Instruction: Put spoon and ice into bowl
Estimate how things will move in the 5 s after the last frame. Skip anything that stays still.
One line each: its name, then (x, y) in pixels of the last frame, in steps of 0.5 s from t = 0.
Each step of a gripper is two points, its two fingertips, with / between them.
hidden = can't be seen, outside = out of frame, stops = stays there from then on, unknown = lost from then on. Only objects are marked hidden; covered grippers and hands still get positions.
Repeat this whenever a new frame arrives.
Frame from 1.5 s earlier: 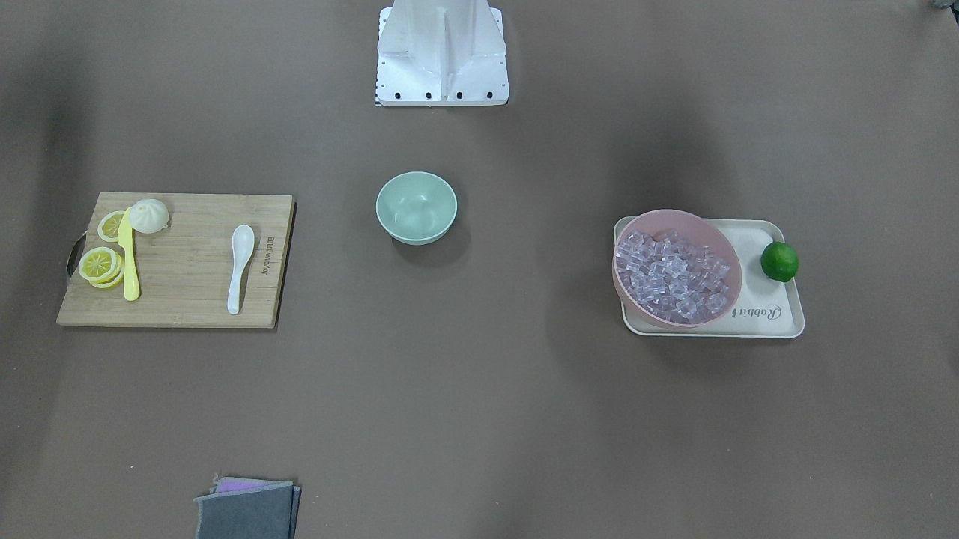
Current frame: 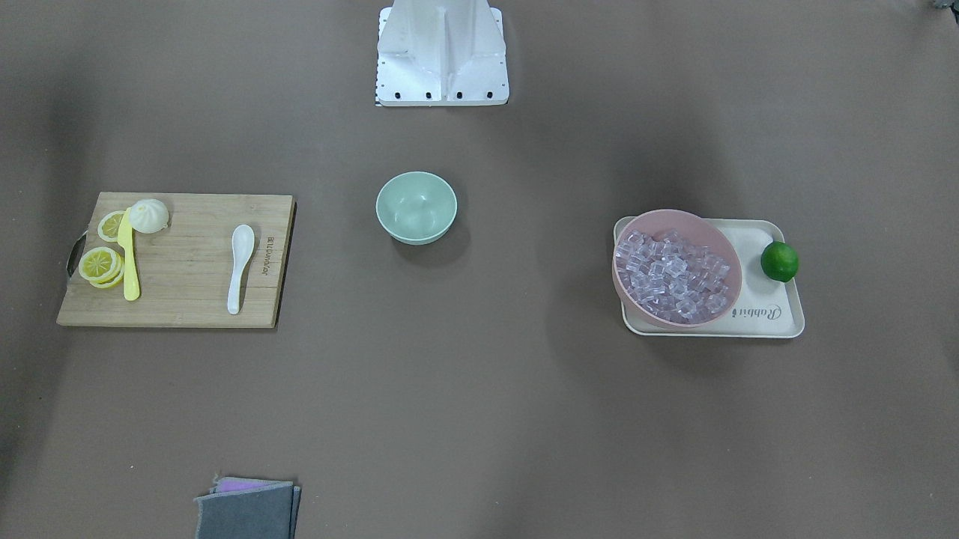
robot's left gripper: outside (927, 253)/(862, 228) (804, 258)/(748, 237) (726, 266)/(673, 246) (700, 271)/(655, 255) (692, 272)/(652, 258) (683, 271)/(658, 262) (661, 258)/(661, 258) (666, 257)/(653, 251) (721, 267)/(673, 246) (728, 275)/(684, 241)
robot's right gripper: outside outside (104, 216)/(29, 221) (177, 218)/(108, 220) (213, 218)/(148, 218) (228, 221)/(166, 220) (231, 230)/(170, 230) (230, 233)/(170, 233) (230, 235)/(169, 234) (232, 240)/(172, 240) (234, 244)/(175, 246)

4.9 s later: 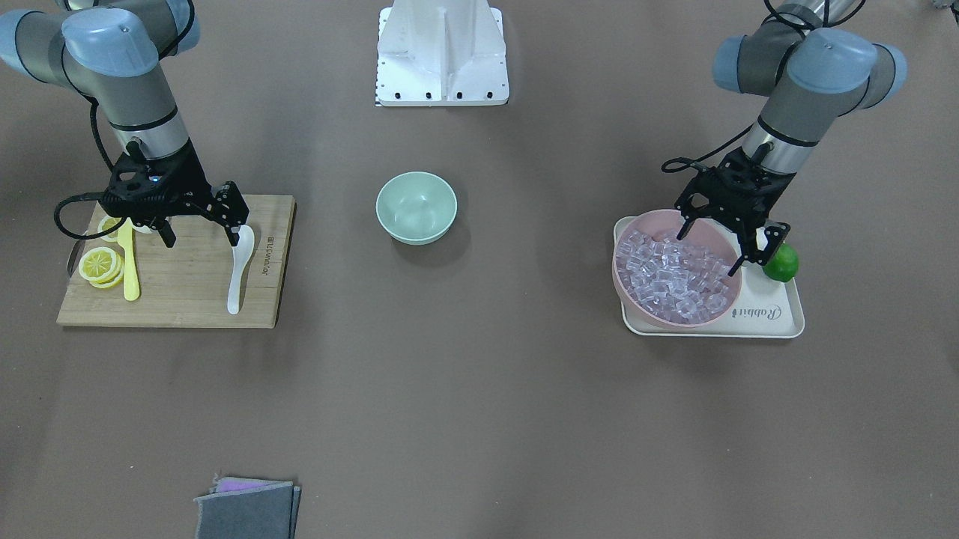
pink bowl of ice: (677, 269) (677, 269) (677, 269) (679, 268) (680, 267) (682, 265) (691, 274) (701, 283) (709, 290) stops
clear ice cube: (677, 250) (677, 250) (677, 250) (678, 250) (679, 251) (680, 252) (689, 259) (699, 266) (706, 271) stops
robot's left gripper: (729, 273)/(682, 241) (728, 280)/(690, 244) (742, 288)/(706, 253) (740, 283)/(705, 247) (724, 279)/(693, 244) (716, 278)/(688, 244) (716, 279)/(690, 247) (709, 280)/(690, 256) (699, 273)/(695, 269) (706, 266)/(706, 265) (728, 276)/(691, 250)

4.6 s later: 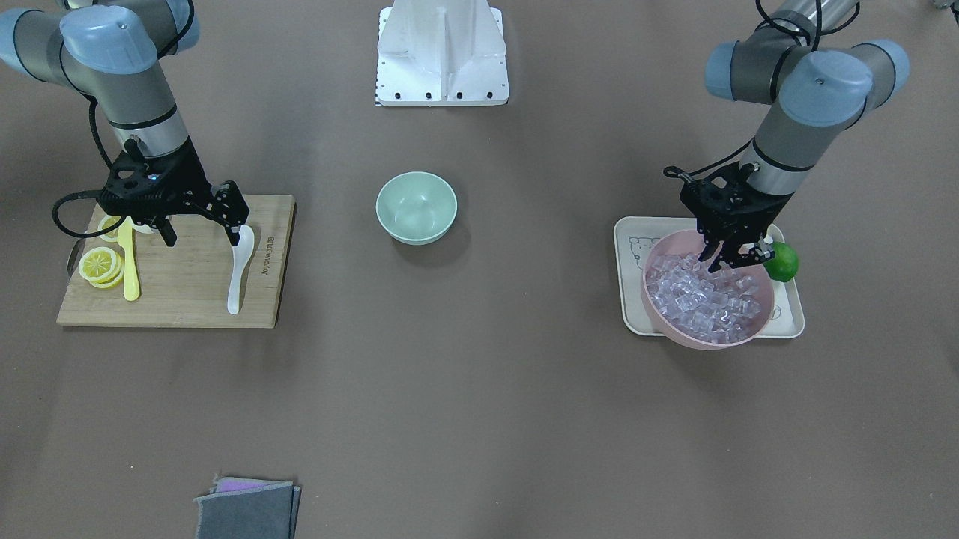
robot's left gripper: (709, 267)/(706, 264) (734, 275)/(687, 247) (727, 265)/(674, 249) (722, 271)/(671, 256) (724, 273)/(674, 256) (721, 273)/(677, 258) (721, 273)/(677, 257) (721, 272)/(677, 256) (724, 274)/(682, 259) (725, 277)/(686, 263) (721, 277)/(688, 266)

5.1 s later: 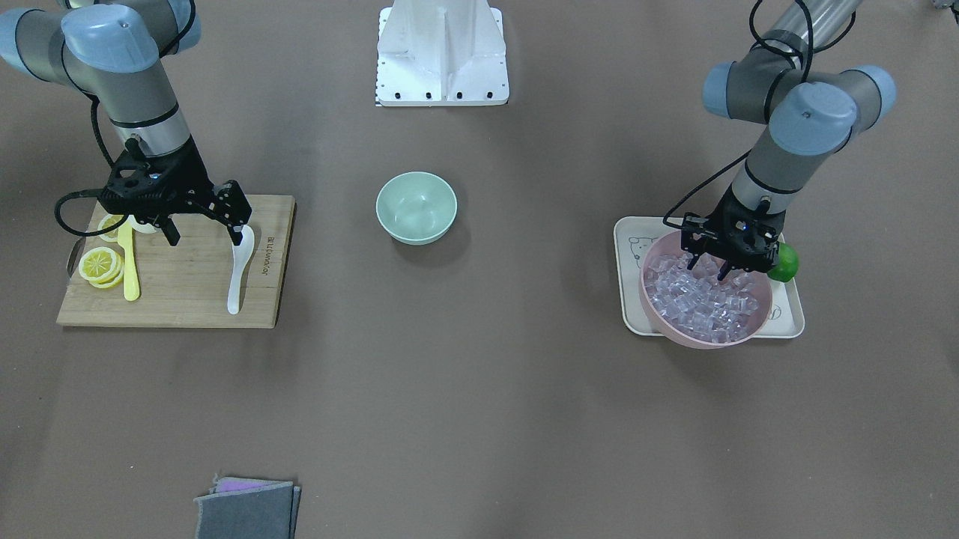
clear ice cube: (706, 271) (708, 267) (694, 260) (651, 244) (555, 221) (474, 201) (441, 195) (427, 204) (419, 221) stops
robot's left gripper: (720, 277)/(688, 266) (711, 275)/(694, 269) (717, 262)/(700, 255) (666, 247)/(648, 241) (546, 225)/(528, 220) (473, 207)/(456, 203) (445, 201)/(429, 197) (433, 207)/(417, 203) (439, 207)/(403, 196) (540, 215)/(483, 200) (766, 239)/(699, 218)
robot's right gripper: (238, 243)/(179, 243) (238, 243)/(180, 243) (238, 243)/(180, 244) (241, 243)/(182, 246) (242, 243)/(184, 246) (242, 244)/(184, 246) (244, 246)/(186, 249) (245, 250)/(188, 252) (247, 251)/(190, 253) (254, 265)/(197, 266) (252, 273)/(199, 273)

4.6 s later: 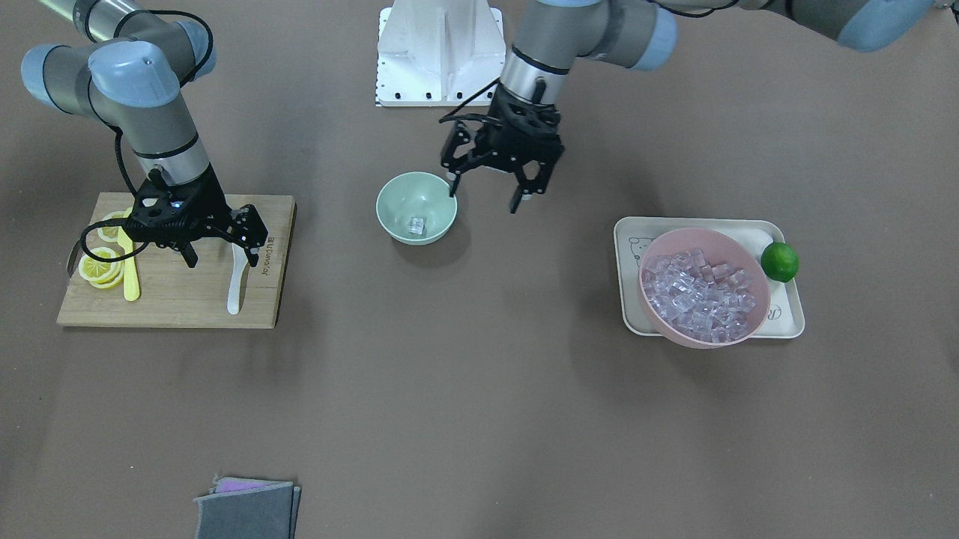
white spoon: (240, 265) (240, 265) (241, 265) (262, 262) (284, 259) (312, 253) (359, 236) (403, 220) stops
robot's left gripper: (574, 219)/(516, 203) (792, 241)/(725, 220) (837, 245)/(768, 225) (839, 246)/(770, 225) (838, 246)/(769, 226) (839, 250)/(770, 230) (874, 271)/(804, 249) (897, 275)/(825, 253) (932, 273)/(858, 254) outside outside
robot's right gripper: (253, 268)/(197, 269) (253, 273)/(203, 273) (249, 278)/(217, 277) (241, 279)/(231, 279) (263, 279)/(253, 278) (322, 264)/(314, 261) (385, 225)/(379, 221) (395, 221)/(386, 216) (397, 236)/(354, 219) (329, 255)/(269, 240) (204, 272)/(130, 265)

